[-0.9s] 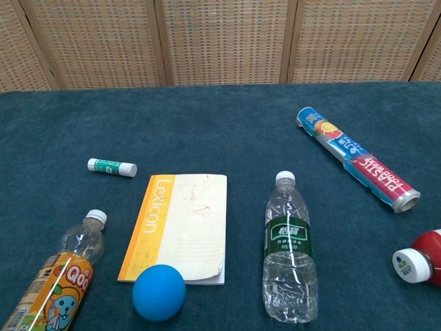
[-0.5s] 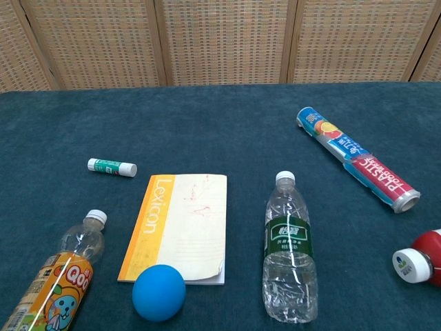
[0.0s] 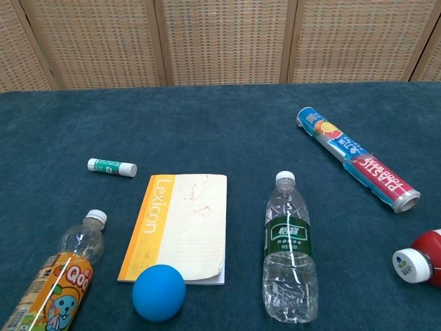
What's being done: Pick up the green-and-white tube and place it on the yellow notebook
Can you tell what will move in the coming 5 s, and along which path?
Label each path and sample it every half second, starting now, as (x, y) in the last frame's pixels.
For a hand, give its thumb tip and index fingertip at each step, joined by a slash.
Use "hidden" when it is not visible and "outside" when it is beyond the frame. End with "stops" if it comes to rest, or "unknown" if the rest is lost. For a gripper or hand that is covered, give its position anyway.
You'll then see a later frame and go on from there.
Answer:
green-and-white glue stick tube: (112, 168) (112, 168) (112, 168) (112, 168) (112, 168) (108, 170) (114, 159) (140, 149) (167, 157) (184, 161) (183, 163)
five-fingered robot hand: outside (6, 159)/(38, 104) (66, 152)/(87, 122) (91, 166)/(109, 142) (105, 176)/(119, 157) (108, 180)/(118, 164) (115, 168)/(124, 153) (142, 158)/(149, 143) (169, 166)/(175, 152) (186, 170)/(191, 156) (186, 172)/(190, 158)

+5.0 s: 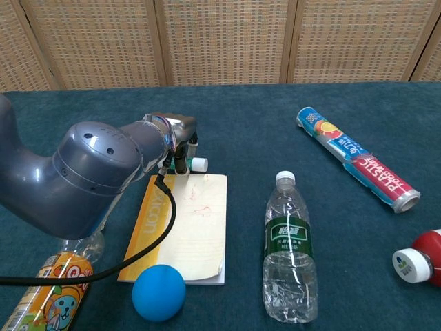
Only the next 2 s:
five-fingered robot hand: (186, 172)/(190, 158) (187, 175)/(193, 159) (195, 159)/(202, 136) (159, 127)/(173, 76) (45, 139)/(60, 56)

